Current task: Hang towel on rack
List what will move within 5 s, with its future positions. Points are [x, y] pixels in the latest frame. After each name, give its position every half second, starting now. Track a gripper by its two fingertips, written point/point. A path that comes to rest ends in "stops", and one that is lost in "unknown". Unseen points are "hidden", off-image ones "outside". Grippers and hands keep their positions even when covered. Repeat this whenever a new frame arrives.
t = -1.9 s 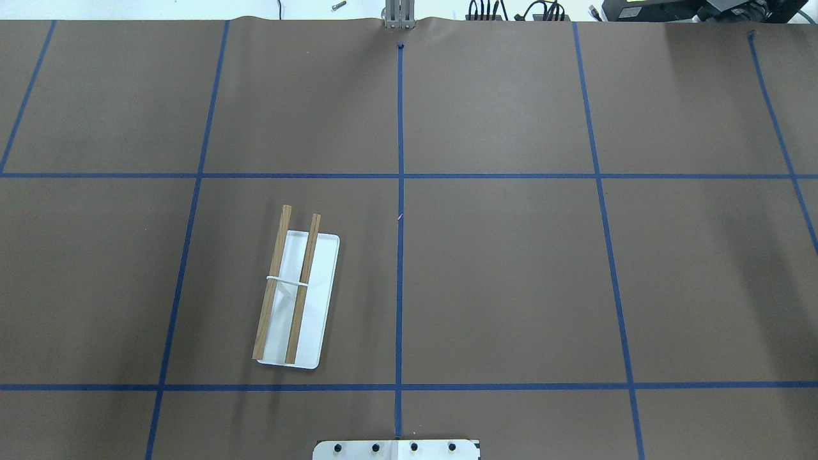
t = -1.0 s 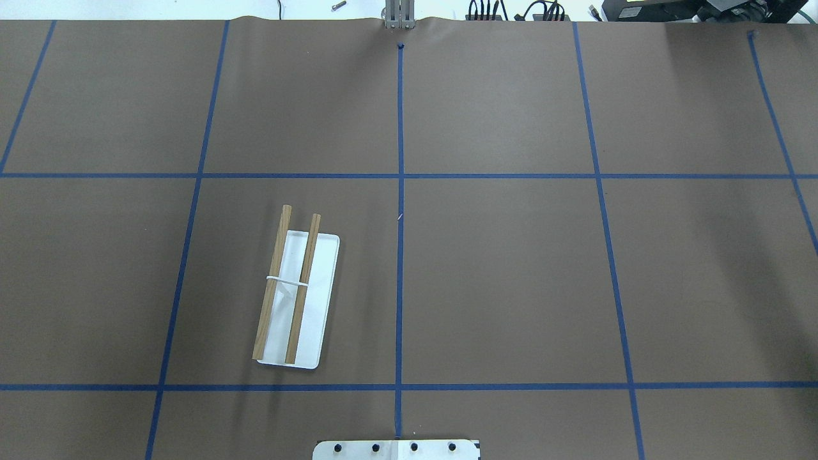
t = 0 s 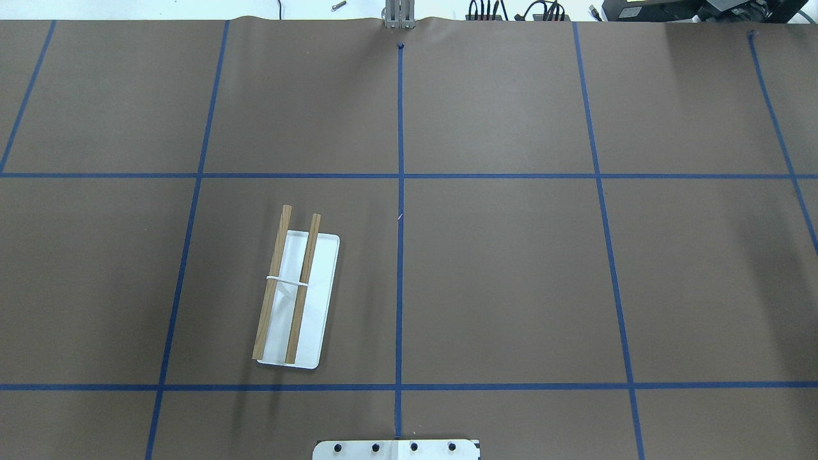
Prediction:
grey and blue towel: hidden hidden hidden hidden hidden hidden hidden hidden hidden [814, 148] [802, 106]

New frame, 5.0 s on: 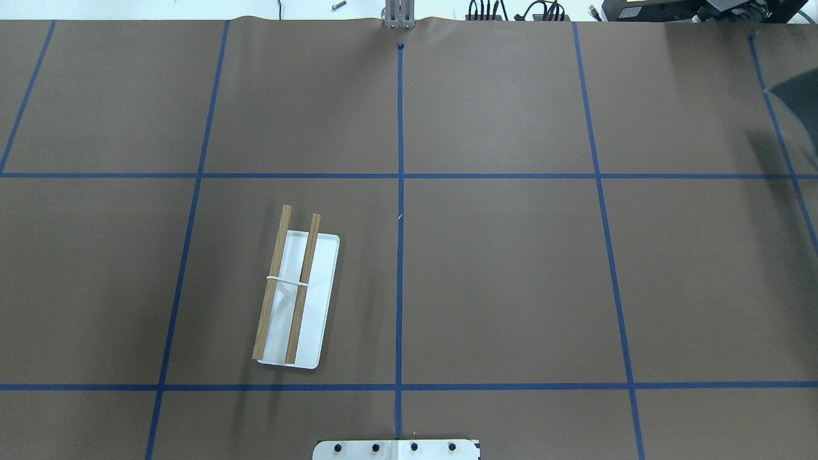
grey and blue towel: [808, 107] [695, 94] [593, 109] [517, 130] [442, 151] [368, 172] [358, 184] [361, 184] [363, 184] [362, 189] [363, 192]
robot's left gripper: outside outside outside/[43, 47] [151, 62]/[194, 36] [270, 102]/[308, 56] [305, 131]/[343, 85] [317, 152]/[356, 108] [327, 167]/[363, 129] [344, 161]/[357, 148] [349, 160]/[357, 151] [351, 157]/[354, 155]
robot's right gripper: outside [750, 44]/[751, 43] [619, 67]/[620, 66] [480, 92]/[481, 91] [394, 113]/[395, 113] [362, 141]/[363, 140] [351, 159]/[352, 158] stops

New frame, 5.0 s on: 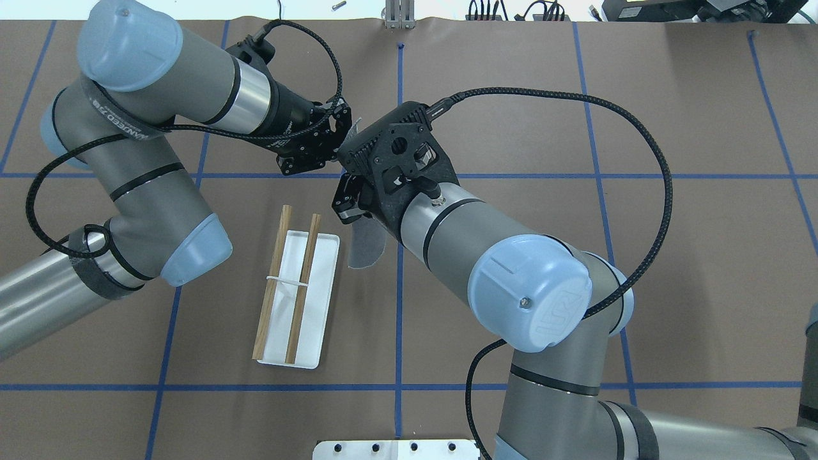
grey and blue towel: [363, 192] [361, 188] [345, 166] [313, 139] [319, 187] [336, 257] [284, 268] [272, 251] [276, 250] [298, 252] [298, 252]
robot's left gripper: [351, 158]/[354, 155] [351, 156]/[352, 155] [340, 136]/[341, 135] [308, 110]/[309, 109] [314, 155]/[315, 154] [337, 228]/[338, 228] [274, 244]/[275, 244] [243, 228]/[244, 228] [222, 220]/[246, 214] [189, 199]/[235, 193] [87, 145]/[138, 155]
robot's right gripper: [351, 158]/[352, 157] [355, 153]/[358, 151] [353, 168]/[393, 150] [366, 186]/[422, 163] [445, 135]/[499, 120] [531, 93]/[581, 77] [559, 83]/[609, 65] [570, 84]/[619, 65] [574, 84]/[622, 65] [586, 86]/[635, 69] [669, 98]/[720, 87]

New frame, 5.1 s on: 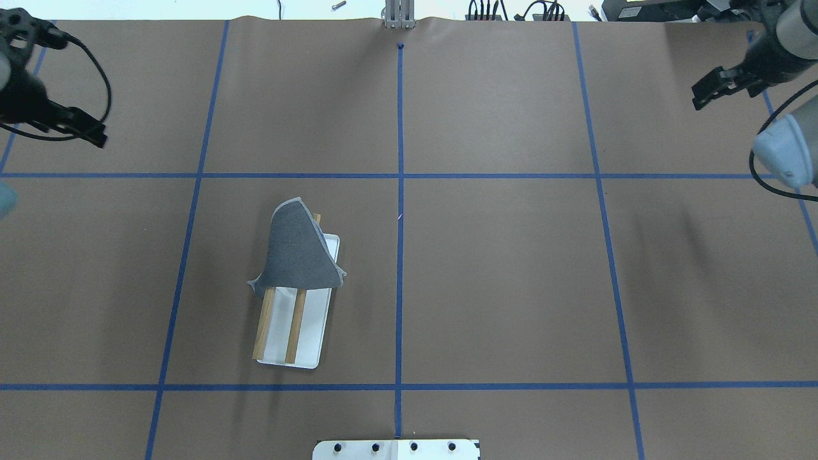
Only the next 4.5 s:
robot's left gripper: [51, 129]/[103, 144] outside outside outside outside outside outside outside outside outside
robot's right gripper: [693, 105]/[743, 93] [812, 137]/outside outside outside outside outside outside outside stops

